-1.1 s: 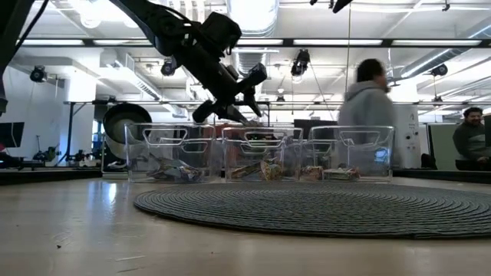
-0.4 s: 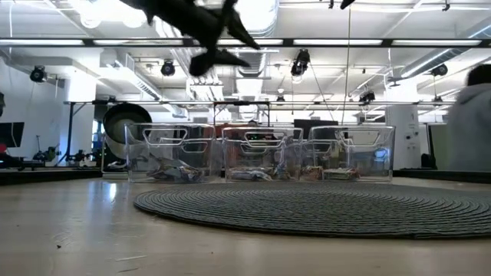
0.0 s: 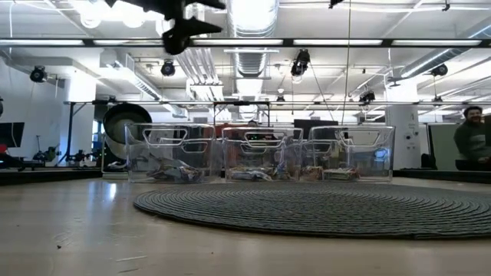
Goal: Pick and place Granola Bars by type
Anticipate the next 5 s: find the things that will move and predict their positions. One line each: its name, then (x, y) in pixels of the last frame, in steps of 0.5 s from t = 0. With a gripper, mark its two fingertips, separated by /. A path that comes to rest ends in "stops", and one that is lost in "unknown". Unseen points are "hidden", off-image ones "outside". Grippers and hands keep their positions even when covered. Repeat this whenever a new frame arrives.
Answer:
robot's left gripper: (224, 24)/(227, 5) (156, 37)/(153, 14) (107, 0)/outside (102, 15)/outside (110, 24)/(91, 2) (111, 27)/(93, 4) (113, 30)/(94, 8) stops
robot's right gripper: outside/(333, 2) (334, 19)/(346, 35) outside/(344, 22) outside/(386, 27) outside/(388, 21) (397, 9)/(384, 33) stops

